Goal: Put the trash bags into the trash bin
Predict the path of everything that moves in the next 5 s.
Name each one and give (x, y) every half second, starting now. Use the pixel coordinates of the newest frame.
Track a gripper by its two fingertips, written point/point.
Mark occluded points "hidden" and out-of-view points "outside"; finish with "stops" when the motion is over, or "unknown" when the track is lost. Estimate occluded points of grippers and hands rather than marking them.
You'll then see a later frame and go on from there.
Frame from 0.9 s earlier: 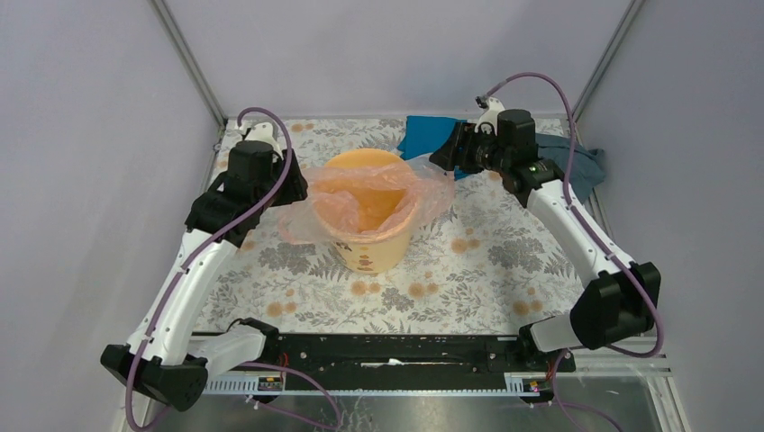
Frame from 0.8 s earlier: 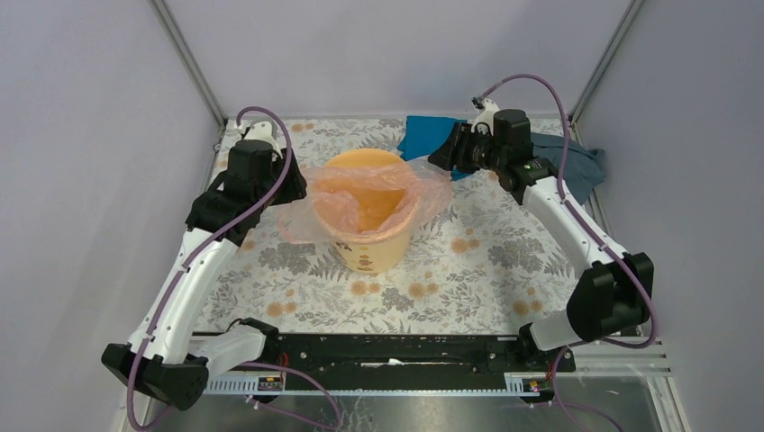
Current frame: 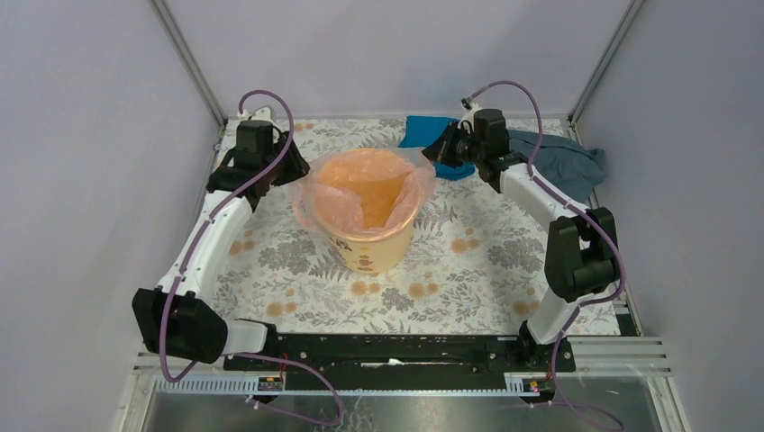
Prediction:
robot's left gripper: (295, 170)/(307, 166) (301, 208)/(307, 205) (314, 201)/(314, 201) (316, 216)/(316, 216) (274, 222)/(294, 205) (277, 222)/(298, 205) (310, 228)/(311, 227) (314, 237)/(314, 237) (321, 244)/(321, 244) (338, 250)/(338, 250) (338, 252)/(338, 252)
robot's right gripper: (422, 154)/(422, 154) (416, 153)/(416, 153) (422, 172)/(422, 172) (419, 172)/(419, 172) (422, 171)/(422, 171) (422, 171)/(422, 171) (419, 170)/(419, 170) (423, 179)/(423, 179) (426, 172)/(441, 177) (387, 173)/(412, 165) (396, 201)/(407, 196)

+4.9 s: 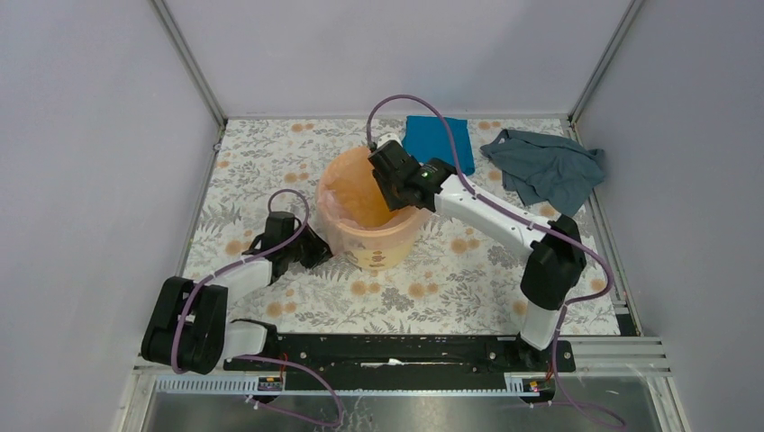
robot's left gripper: (338, 252)/(338, 252) (338, 253)/(338, 253) (337, 252)/(337, 252) (337, 253)/(337, 253) (334, 253)/(334, 253) (331, 254)/(331, 254) (328, 255)/(328, 255) (315, 256)/(326, 247) (279, 228)/(303, 209) (209, 137)/(249, 142) (201, 131)/(246, 142)
robot's right gripper: (394, 199)/(404, 194) (370, 198)/(396, 187) (348, 181)/(378, 170) (336, 225)/(365, 210) (350, 204)/(380, 190) (351, 230)/(378, 218) (348, 220)/(377, 208) (364, 177)/(399, 164) (435, 173)/(476, 161) (476, 165)/(519, 154) (490, 162)/(535, 152)

